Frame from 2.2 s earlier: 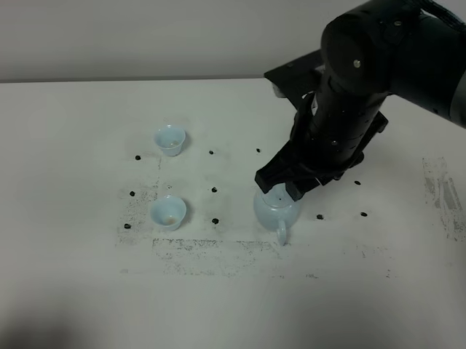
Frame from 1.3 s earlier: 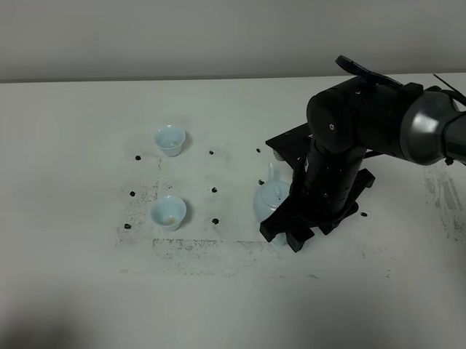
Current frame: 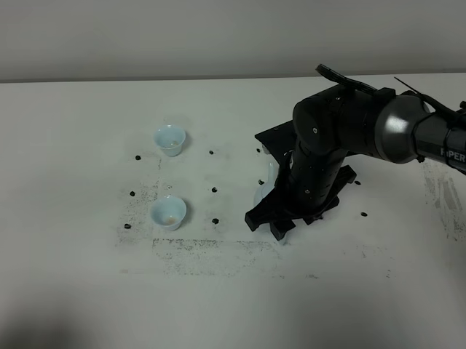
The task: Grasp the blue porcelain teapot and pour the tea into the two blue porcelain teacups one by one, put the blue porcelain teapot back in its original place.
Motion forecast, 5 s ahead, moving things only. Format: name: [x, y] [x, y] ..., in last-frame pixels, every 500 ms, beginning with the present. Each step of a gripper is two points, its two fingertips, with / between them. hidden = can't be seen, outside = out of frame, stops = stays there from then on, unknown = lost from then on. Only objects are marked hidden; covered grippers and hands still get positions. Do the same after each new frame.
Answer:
black robot gripper: [279, 238]/[309, 222] [278, 237]/[309, 222] [277, 237]/[308, 223] [279, 239]/[309, 225] [282, 238]/[312, 224] [282, 238]/[313, 225] [282, 237]/[312, 224] [282, 236]/[312, 224] [286, 235]/[308, 226] [292, 233]/[302, 228] [290, 234]/[300, 230]

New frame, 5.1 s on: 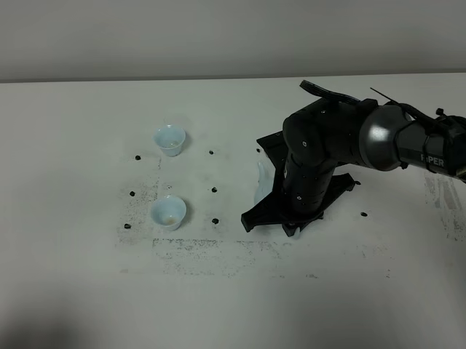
blue porcelain teapot: [277, 202] [278, 201] [273, 179] [255, 149] [235, 129] [222, 119] [215, 112] [209, 107] [205, 103] [204, 101] [201, 96]
black robot gripper: [290, 234]/[299, 230] [292, 230]/[301, 225] [292, 209]/[299, 205] [286, 170]/[291, 165] [273, 141]/[276, 135] [261, 126]/[263, 120] [253, 117]/[255, 111] [245, 110]/[247, 104] [241, 103]/[242, 97] [240, 97]/[239, 91] [236, 89]/[234, 83]

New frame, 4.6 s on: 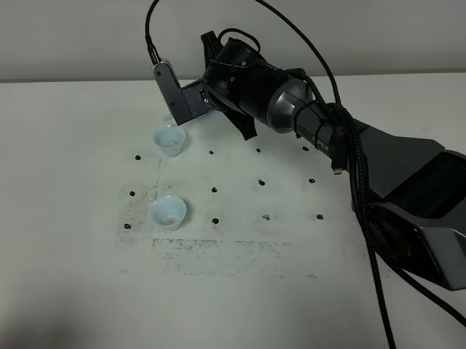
black robot gripper: [240, 96]/[239, 90] [235, 88]/[234, 82] [234, 85]/[233, 80] stops

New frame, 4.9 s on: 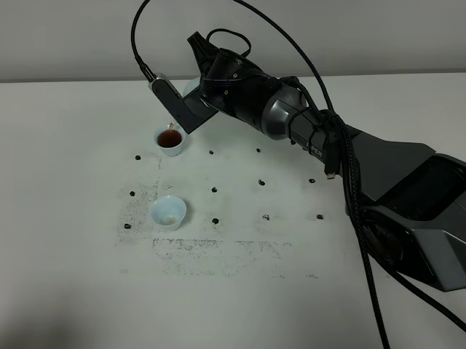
blue porcelain teapot: [203, 98] [205, 89] [213, 75] [211, 111] [217, 132] [223, 135] [241, 142] [241, 179] [221, 184] [214, 184] [211, 186]
black robot gripper: [234, 83]/[232, 77] [241, 86]/[240, 81] [243, 95]/[248, 91] [235, 137]/[241, 132] [239, 157]/[246, 153] [247, 160]/[254, 155] [274, 166]/[280, 160] [277, 198]/[282, 192] [260, 198]/[263, 191] [253, 194]/[255, 188] [251, 195]/[252, 188]

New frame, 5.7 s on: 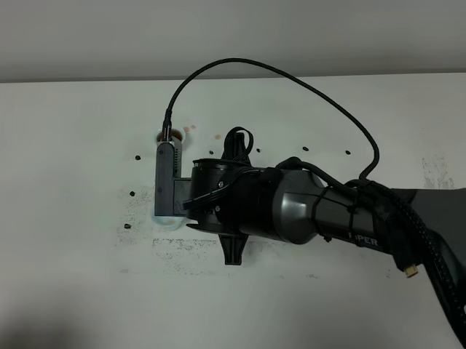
blue porcelain teapot: [207, 189] [207, 184] [206, 185] [205, 183] [202, 183] [201, 173] [201, 171] [202, 172] stops
black robot gripper: [247, 196]/[247, 189] [248, 184]/[247, 177] [245, 180]/[244, 174] [243, 174]/[241, 167] [237, 171]/[235, 164] [236, 158]/[233, 152] stops

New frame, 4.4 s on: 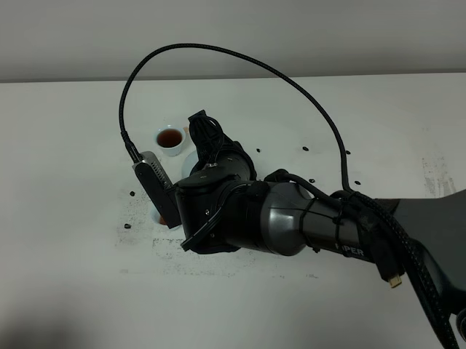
blue porcelain teapot: [203, 174] [204, 174] [204, 172] [204, 169] [204, 167] [204, 167] [204, 167] [204, 167] [200, 165] [187, 159] [217, 135]
black robot gripper: [237, 157]/[234, 151] [237, 156]/[234, 150] [237, 154]/[233, 148] [236, 149]/[233, 143] [236, 146]/[232, 140] [236, 146]/[232, 140] [236, 146]/[232, 140] [236, 146]/[232, 140] [234, 147]/[230, 141] [227, 150]/[225, 143] [258, 144]/[260, 138]

